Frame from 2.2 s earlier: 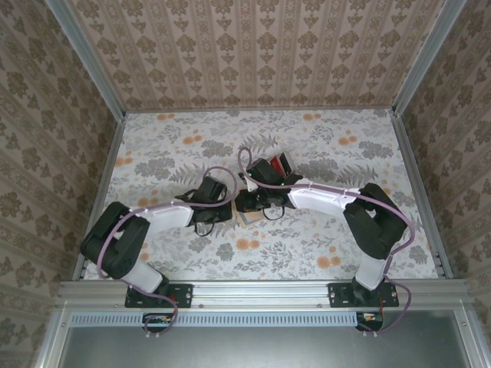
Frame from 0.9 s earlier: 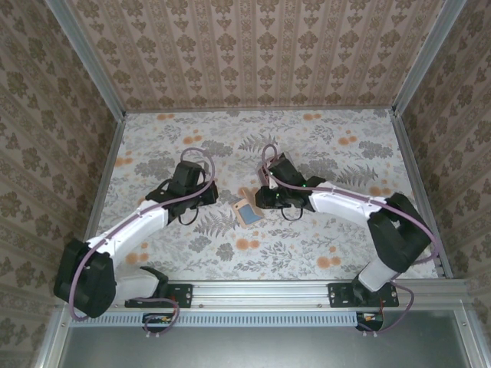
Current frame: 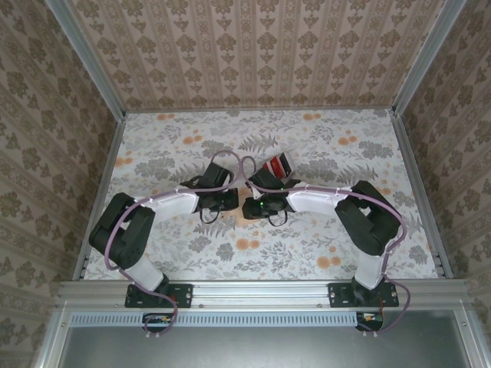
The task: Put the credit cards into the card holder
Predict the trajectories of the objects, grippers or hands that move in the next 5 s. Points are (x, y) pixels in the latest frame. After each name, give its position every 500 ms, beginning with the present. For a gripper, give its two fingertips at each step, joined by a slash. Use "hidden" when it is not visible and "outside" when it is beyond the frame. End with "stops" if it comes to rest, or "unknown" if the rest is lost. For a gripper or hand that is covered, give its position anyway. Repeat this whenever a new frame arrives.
tan leather card holder: (244, 210) (244, 210) (245, 211) hidden hidden (252, 206) (260, 217) stops
robot's left gripper: (235, 203)/(235, 203) (231, 210)/(231, 210) (228, 212)/(228, 212) (222, 210)/(223, 210) (219, 213)/(219, 213) (214, 213)/(214, 213) (225, 210)/(225, 210) (240, 202)/(240, 202) (243, 204)/(243, 204) (246, 207)/(246, 207) (247, 208)/(247, 208)
robot's right gripper: (245, 214)/(250, 214) (249, 210)/(260, 212) (244, 213)/(247, 213) (293, 203)/(297, 202) (282, 216)/(285, 214) (251, 223)/(264, 214) (256, 198)/(272, 193) (294, 187)/(310, 189) (285, 192)/(300, 192) (286, 196)/(297, 195) (280, 202)/(287, 201)

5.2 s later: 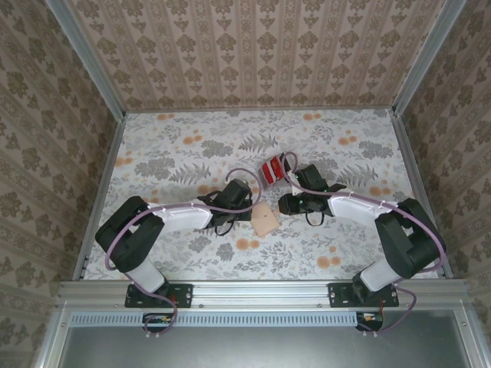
robot's left gripper: (246, 209)/(246, 209) (246, 209)/(246, 209) (247, 208)/(247, 208) (250, 208)/(250, 208) (250, 206)/(250, 206) (244, 210)/(244, 210) (245, 219)/(246, 219) (248, 216)/(248, 216) (251, 211)/(251, 211) stops
robot's right gripper: (280, 207)/(286, 206) (280, 208)/(283, 208) (279, 209)/(280, 209) (271, 213)/(272, 213) (268, 215)/(269, 214) (268, 214)/(269, 214) (267, 215)/(268, 215) stops

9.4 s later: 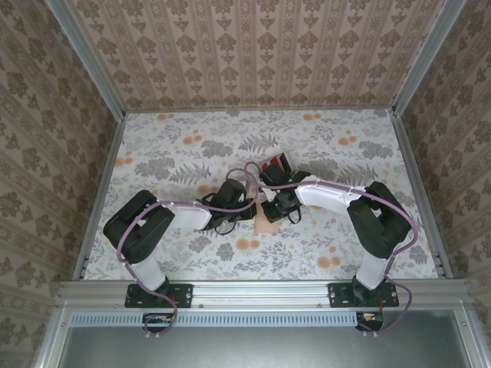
tan leather card holder: (267, 218) (266, 219) (266, 219) (266, 219) (260, 213) (244, 198) (243, 189) (247, 192) (255, 202) (260, 208) (262, 209)
robot's left gripper: (254, 209)/(254, 209) (254, 209)/(254, 209) (254, 209)/(254, 209) (238, 209)/(239, 209) (221, 208)/(222, 208) (210, 213)/(212, 212) (212, 210)/(214, 210) (215, 208)/(218, 208) (218, 205)/(221, 205) (232, 206)/(235, 205) (243, 202)/(246, 202)
robot's right gripper: (269, 217)/(271, 217) (268, 218)/(270, 217) (267, 218)/(269, 218) (267, 218)/(270, 217) (257, 213)/(259, 212) (240, 197)/(243, 195) (240, 189)/(243, 187) (244, 192)/(247, 191) (251, 202)/(255, 200) (256, 209)/(260, 207) (254, 211)/(261, 207)

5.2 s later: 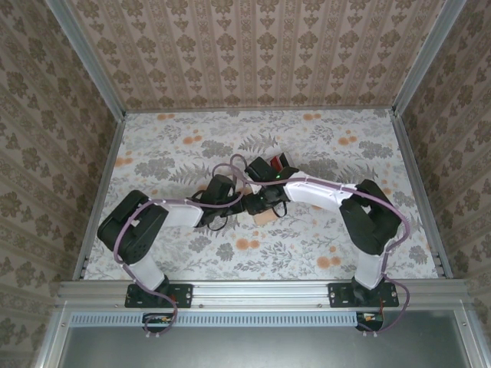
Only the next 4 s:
robot's left gripper: (243, 203)/(245, 202) (225, 191)/(229, 190) (178, 185)/(198, 181) (144, 186)/(172, 176) (135, 189)/(163, 181) (133, 184)/(160, 177) (146, 178)/(172, 176) stops
robot's right gripper: (251, 209)/(258, 205) (266, 193)/(277, 187) (314, 169)/(347, 166) (337, 172)/(369, 177) (352, 169)/(381, 178) (353, 162)/(382, 172) (341, 166)/(369, 172) (332, 168)/(360, 170) (332, 166)/(359, 167)

